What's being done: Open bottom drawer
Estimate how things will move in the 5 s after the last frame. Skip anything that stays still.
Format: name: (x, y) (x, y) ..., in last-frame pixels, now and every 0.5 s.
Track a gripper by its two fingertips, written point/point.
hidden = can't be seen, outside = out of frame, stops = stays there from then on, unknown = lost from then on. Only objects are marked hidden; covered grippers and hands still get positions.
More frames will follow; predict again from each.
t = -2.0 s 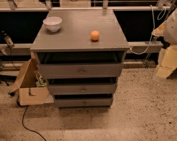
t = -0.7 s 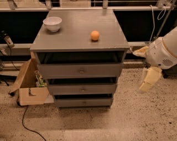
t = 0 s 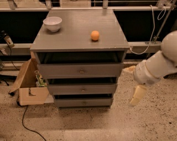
white gripper with yellow fingers: (123, 70)/(130, 105) (117, 78)/(123, 110) (112, 83)/(116, 113) (108, 89)/(112, 117) (105, 95)/(110, 122) (104, 98)/(107, 123) (102, 97)/(104, 120) (101, 97)/(104, 120) (100, 97)/(103, 118) (100, 96)/(102, 116) (100, 94)/(102, 114)

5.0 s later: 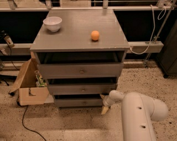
gray wooden drawer: (83, 93) (83, 93) (83, 93) (83, 95) (84, 100) (84, 102) (84, 102) (84, 103) (84, 103) (84, 103) (84, 105)
white gripper with yellow fingers: (100, 94)/(102, 114) (100, 94)/(102, 113) (100, 95)/(100, 111) (99, 98)/(99, 109) (100, 105)/(100, 111) (100, 107)/(100, 113) (100, 107)/(100, 113) (99, 108)/(100, 116) (99, 108)/(100, 120) (99, 108)/(100, 124) (98, 110)/(100, 122)

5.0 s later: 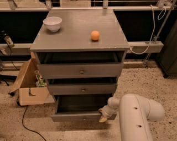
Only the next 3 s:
gray wooden drawer: (84, 105) (84, 108) (84, 109) (84, 111) stops
white gripper with yellow fingers: (98, 110)/(100, 122) (99, 115)/(100, 123) (99, 117)/(100, 124) (99, 118)/(100, 126) (99, 120)/(100, 127) (99, 120)/(99, 127) (98, 120)/(100, 132)

